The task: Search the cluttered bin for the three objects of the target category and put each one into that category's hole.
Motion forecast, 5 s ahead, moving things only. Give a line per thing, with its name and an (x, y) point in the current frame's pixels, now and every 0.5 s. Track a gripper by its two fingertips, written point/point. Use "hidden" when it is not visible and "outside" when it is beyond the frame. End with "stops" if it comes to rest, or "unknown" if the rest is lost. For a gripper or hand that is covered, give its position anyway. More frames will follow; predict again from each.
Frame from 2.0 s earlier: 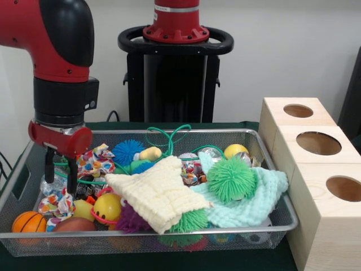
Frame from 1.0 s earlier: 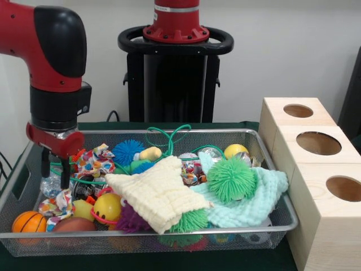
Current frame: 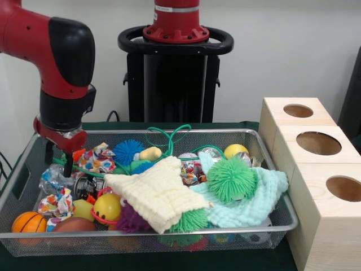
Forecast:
gripper: (63, 174)/(49, 165) (70, 175)/(57, 166) (69, 177)/(55, 168) (58, 168)/(44, 158) (36, 150)/(20, 139) (23, 159)/(8, 148) (22, 172)/(8, 162) (24, 171)/(10, 160) (31, 167)/(16, 156) (41, 169)/(26, 158) (51, 175)/(37, 164)

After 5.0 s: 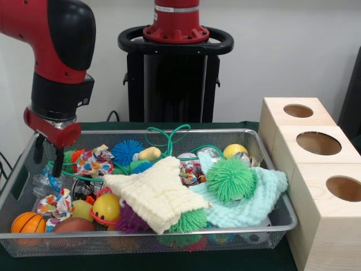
crushed clear plastic bottle with blue label: (49, 182) (49, 182) (50, 182) (50, 181) (50, 175) (49, 173) (49, 174) (46, 169) (36, 144) (30, 135) (58, 140)
gripper: (51, 175)/(37, 165) (60, 181)/(45, 170) (63, 183)/(49, 173) (64, 179)/(50, 169) (61, 174)/(46, 163) (55, 175)/(41, 164) (53, 175)/(41, 165) (51, 168)/(39, 158) (38, 135)/(30, 126) (34, 131)/(26, 123) (64, 143)/(57, 136)

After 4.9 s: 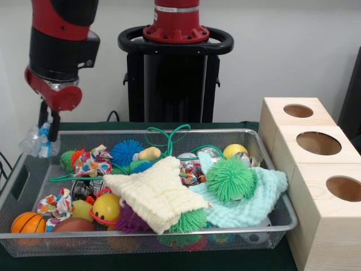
crushed clear plastic bottle with blue label: (41, 142) (128, 132) (209, 123) (251, 123) (295, 126) (347, 112) (360, 98) (347, 108) (308, 120) (286, 121) (289, 120)
gripper: (49, 139)/(43, 132) (130, 144)/(123, 136) (222, 124)/(217, 116) (255, 128)/(250, 120) (299, 138)/(293, 131) outside outside outside/(359, 108) (316, 128)/(310, 123) (291, 126)/(287, 121) (298, 125)/(294, 120)

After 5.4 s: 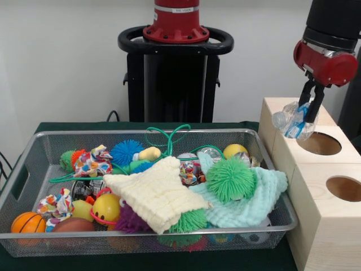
crushed clear plastic bottle with blue label: (295, 121) (304, 127) (309, 133) (313, 131) (324, 122) (338, 112) (337, 113) (328, 117) (311, 123) (303, 125) (304, 126)
gripper: (302, 125)/(298, 121) (313, 131)/(308, 126) (322, 143)/(310, 131) (326, 145)/(313, 131) (338, 135)/(324, 122) (357, 124)/(341, 111) (357, 125)/(341, 112) (348, 128)/(332, 116) (326, 136)/(312, 124) (317, 137)/(304, 125) (319, 137)/(306, 125)

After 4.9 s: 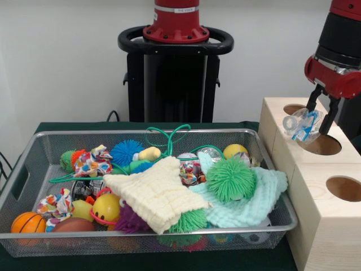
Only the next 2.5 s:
crushed clear plastic bottle with blue label: (304, 125) (305, 127) (309, 130) (315, 135) (318, 134) (319, 132)
gripper: (318, 137)/(306, 125) (319, 138)/(306, 126) (323, 142)/(312, 131) (324, 139)/(321, 136) (329, 140)/(323, 135) (334, 143)/(321, 131)

